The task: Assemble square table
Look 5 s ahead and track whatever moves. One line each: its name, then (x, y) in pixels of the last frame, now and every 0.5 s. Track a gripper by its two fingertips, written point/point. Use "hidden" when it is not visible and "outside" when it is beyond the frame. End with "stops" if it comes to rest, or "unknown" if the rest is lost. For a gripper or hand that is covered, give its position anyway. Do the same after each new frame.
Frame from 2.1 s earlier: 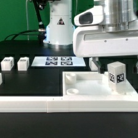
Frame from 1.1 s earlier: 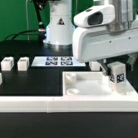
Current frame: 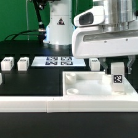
gripper: (111, 74)/(124, 73) (112, 73)/(122, 75) (114, 72)/(121, 75) (112, 71)/(126, 77) (107, 72)/(132, 75) (106, 73)/(134, 73) (107, 74)/(134, 71) (113, 74)/(125, 72) (112, 74)/(125, 73) (113, 73)/(124, 75) (115, 72)/(123, 75)

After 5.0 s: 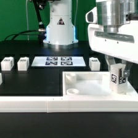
gripper: (115, 72)/(123, 75) (115, 72)/(123, 76) (110, 70)/(133, 75) (107, 72)/(134, 73) (109, 73)/(136, 71) (109, 74)/(129, 71) (114, 73)/(125, 72) (112, 73)/(125, 73) (114, 72)/(125, 74) (116, 71)/(123, 75) (111, 70)/(129, 76)

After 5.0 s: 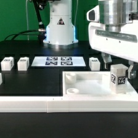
gripper: (111, 70)/(129, 76) (106, 72)/(132, 75) (105, 73)/(132, 73) (105, 75)/(131, 72) (112, 74)/(124, 73) (112, 74)/(125, 73) (114, 73)/(124, 75) (116, 72)/(122, 75) (115, 71)/(125, 77) (110, 71)/(132, 76) (106, 73)/(133, 74)

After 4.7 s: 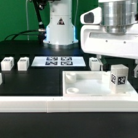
gripper: (107, 71)/(132, 75) (105, 73)/(133, 73) (105, 75)/(131, 72) (112, 74)/(123, 72) (112, 73)/(124, 73) (113, 73)/(124, 74) (116, 72)/(123, 75) (118, 72)/(122, 76) (112, 70)/(127, 77) (108, 72)/(132, 76) (107, 73)/(135, 74)

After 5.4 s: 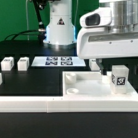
white table leg with tags: (120, 80) (119, 80) (119, 79) (112, 80) (110, 80) (108, 80) stops
white square tabletop: (95, 86) (95, 86) (95, 86) (89, 85) (87, 85) (85, 85) stops
gripper: (107, 75)/(135, 73) (114, 74)/(126, 74) (113, 74)/(125, 74) (107, 73)/(119, 75) (102, 72)/(118, 75) (99, 63)/(126, 64) (99, 63)/(126, 64) (94, 59)/(119, 59) (92, 60)/(116, 59) (92, 59)/(113, 59) (89, 60)/(109, 59)

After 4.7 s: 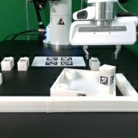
white table leg with tags: (95, 64) (95, 64) (95, 64) (95, 64) (95, 64) (95, 64) (95, 64) (95, 64) (95, 64) (94, 63) (93, 59)
gripper: (91, 59)/(112, 59) (89, 60)/(109, 59) (88, 59)/(106, 59) (87, 59)/(105, 58) (87, 57)/(105, 56) (84, 58)/(102, 57) (84, 59)/(102, 59) (85, 62)/(103, 61) (86, 63)/(103, 62) (90, 64)/(98, 64) (90, 64)/(97, 64)

